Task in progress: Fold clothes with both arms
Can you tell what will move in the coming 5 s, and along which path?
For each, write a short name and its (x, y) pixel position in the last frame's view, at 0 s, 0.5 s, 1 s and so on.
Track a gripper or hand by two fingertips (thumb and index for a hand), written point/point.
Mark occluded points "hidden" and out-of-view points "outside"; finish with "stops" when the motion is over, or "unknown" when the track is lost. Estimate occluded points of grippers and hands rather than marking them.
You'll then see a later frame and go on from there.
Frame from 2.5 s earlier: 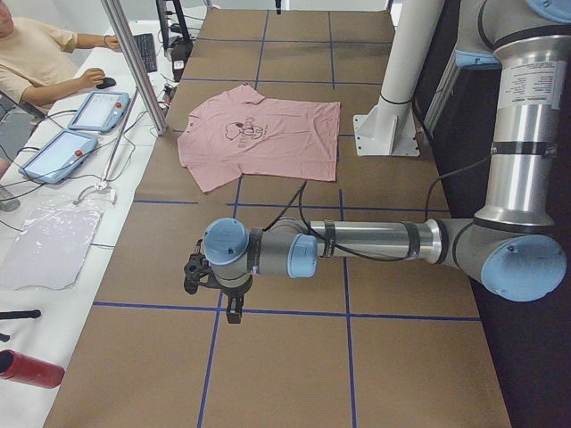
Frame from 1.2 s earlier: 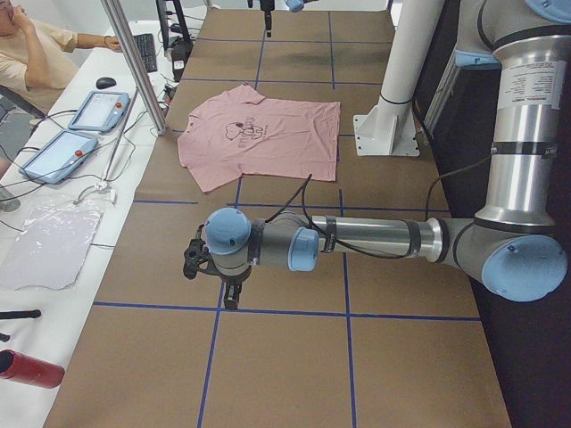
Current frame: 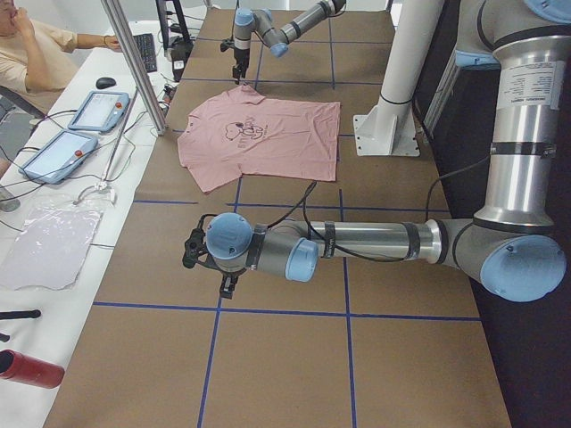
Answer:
hand on the left: (13, 20)/(19, 9) (24, 25)/(29, 16) (35, 30)/(40, 23) (62, 41)/(67, 37) (96, 55)/(104, 56) (93, 52)/(101, 53) (89, 51)/(97, 52) stops
hand on the right: (119, 47)/(124, 44) (119, 47)/(124, 44) (119, 47)/(124, 44) (103, 47)/(105, 46) (76, 49)/(72, 52) (57, 66)/(50, 72) (49, 73)/(42, 79) (42, 79)/(35, 86) (39, 77)/(32, 84) (37, 74)/(30, 79) (35, 70)/(27, 75)
robot's left gripper: (230, 287)/(239, 255) (231, 287)/(240, 255) (231, 286)/(240, 254) (232, 285)/(241, 253) (231, 283)/(240, 251) (230, 279)/(240, 248) (224, 245)/(233, 217) (214, 202)/(221, 179) (215, 190)/(220, 171) (206, 193)/(211, 177) (204, 197)/(207, 187)
robot's right gripper: (238, 85)/(244, 79) (240, 89)/(245, 83) (243, 86)/(244, 86) (242, 87)/(242, 86) (235, 100)/(235, 100) (229, 106)/(229, 106) (224, 105)/(227, 102) (222, 93)/(231, 87) (234, 83)/(242, 78) stops

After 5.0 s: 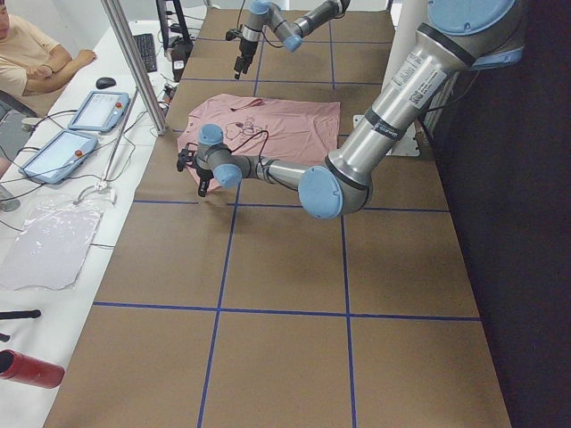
hand on the left: (87, 53)/(95, 53) (87, 53)/(95, 53) (85, 53)/(93, 53) (70, 47)/(72, 46) (55, 41)/(52, 39) (40, 35)/(32, 32) (38, 31)/(33, 26) (37, 27)/(33, 20) (35, 25)/(33, 17) (34, 27)/(31, 20) (33, 28)/(30, 22)
hand on the right: (35, 70)/(28, 75) (33, 71)/(26, 74) (32, 70)/(24, 72) (32, 57)/(24, 59) (33, 44)/(25, 46) (33, 32)/(25, 33) (36, 29)/(29, 27) (39, 25)/(33, 22) (41, 23)/(35, 18) stops
robot's left gripper: (204, 197)/(207, 186) (203, 198)/(206, 189) (204, 186)/(204, 186) (212, 166)/(212, 166) (212, 152)/(212, 152) (210, 148)/(210, 148) (215, 148)/(216, 139) (241, 145)/(242, 131) (260, 152)/(261, 136) stops
robot's right gripper: (237, 81)/(245, 76) (237, 81)/(244, 76) (237, 81)/(245, 76) (238, 82)/(245, 77) (238, 83)/(245, 77) (238, 83)/(245, 77) (239, 85)/(246, 79) (260, 95)/(269, 91) (309, 103)/(317, 98) (331, 103)/(340, 98) (334, 106)/(343, 101)

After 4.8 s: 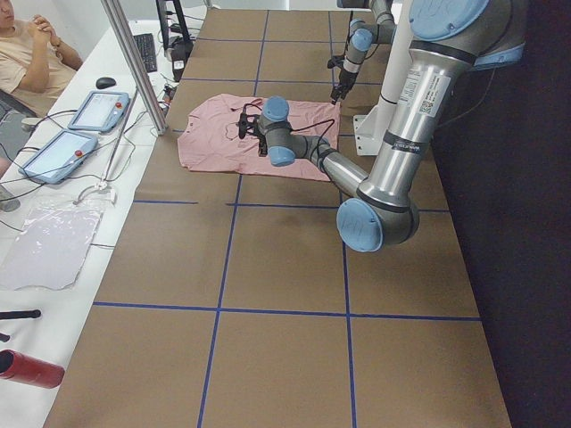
robot's left gripper: (261, 153)/(262, 137) (261, 153)/(262, 137) (261, 153)/(262, 136) (261, 153)/(262, 136) (261, 152)/(262, 136) (279, 152)/(277, 136) (309, 161)/(304, 148) (331, 176)/(325, 165) (336, 178)/(330, 168) (336, 184)/(330, 174) (335, 182)/(331, 176)

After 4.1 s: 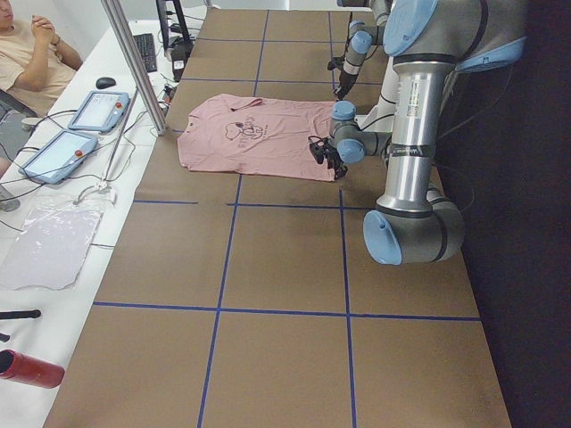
pink printed T-shirt: (259, 136) (259, 136) (259, 136) (259, 136) (261, 135) (264, 135) (257, 135) (247, 136) (245, 136) stops
hand on the left: (34, 25)/(37, 18) (32, 25)/(33, 18) (30, 25)/(29, 17) (28, 25)/(25, 17) (29, 24)/(28, 17) stops
robot's left gripper: (336, 179)/(330, 169) (336, 184)/(330, 175) (334, 181)/(332, 178) (335, 171)/(335, 171) (351, 159)/(351, 159) (348, 147)/(348, 147) (295, 148)/(295, 148) (258, 151)/(258, 151) (250, 148)/(250, 147) (239, 148)/(239, 148) (232, 152)/(232, 151)
robot's right gripper: (338, 104)/(339, 104) (338, 104)/(339, 104) (339, 104)/(339, 104) (338, 103)/(338, 103) (342, 91)/(342, 91) (333, 85)/(333, 85) (292, 89)/(292, 89) (261, 80)/(261, 79) (252, 76)/(252, 76) (241, 75)/(242, 75) (235, 83)/(236, 82)

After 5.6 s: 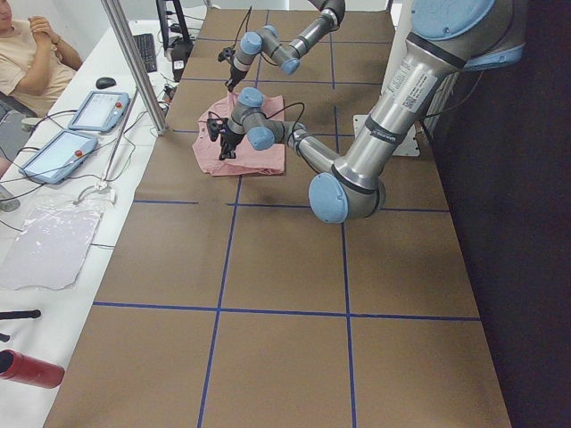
pink printed T-shirt: (241, 135) (241, 135) (240, 135) (240, 136) (240, 136) (240, 136) (240, 136) (240, 136) (252, 132) (271, 127) (286, 124)
robot's left gripper: (222, 160)/(222, 160) (218, 166)/(218, 166) (218, 169)/(218, 168) (221, 174)/(218, 159) (225, 166)/(221, 147) (226, 169)/(222, 149) (226, 168)/(223, 149) (226, 168)/(223, 149) (226, 165)/(222, 146) (240, 151)/(235, 131) (268, 140)/(261, 121)
robot's right gripper: (230, 92)/(231, 92) (228, 96)/(228, 95) (228, 97)/(229, 97) (225, 97)/(232, 91) (251, 93)/(261, 87) (266, 97)/(276, 92) (271, 101)/(279, 96) (275, 100)/(278, 99) (290, 96)/(290, 96) (334, 91)/(334, 91) (345, 89)/(348, 86)

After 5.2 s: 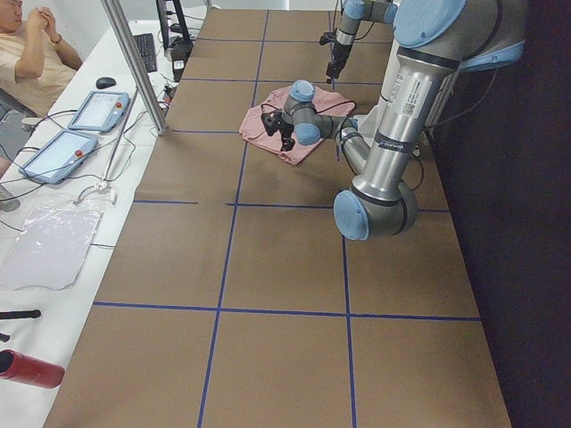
pink printed T-shirt: (294, 122) (294, 122) (294, 122) (293, 122) (293, 123) (288, 125) (272, 133) (258, 140) stops
hand on the left: (30, 17)/(37, 9) (27, 12)/(36, 6) (25, 7)/(34, 3) (22, 5)/(32, 2) (20, 6)/(29, 2) (20, 6)/(29, 2) (20, 5)/(29, 1) (21, 3)/(29, 1) (20, 3)/(28, 1) outside outside
robot's left gripper: (281, 150)/(274, 132) (292, 163)/(286, 149) (294, 165)/(289, 153) (295, 166)/(291, 158) (295, 166)/(295, 166) (267, 159)/(267, 159) (213, 152)/(213, 152) (196, 153)/(195, 146) (211, 151)/(211, 140) (216, 152)/(215, 141) (217, 152)/(216, 142)
robot's right gripper: (330, 85)/(336, 81) (309, 81)/(317, 75) (307, 83)/(315, 77) (306, 86)/(315, 80) (305, 86)/(314, 80) (302, 84)/(311, 79) (301, 84)/(310, 79) (300, 87)/(310, 83) (305, 107)/(315, 102) (307, 118)/(316, 114) (307, 122)/(316, 118)

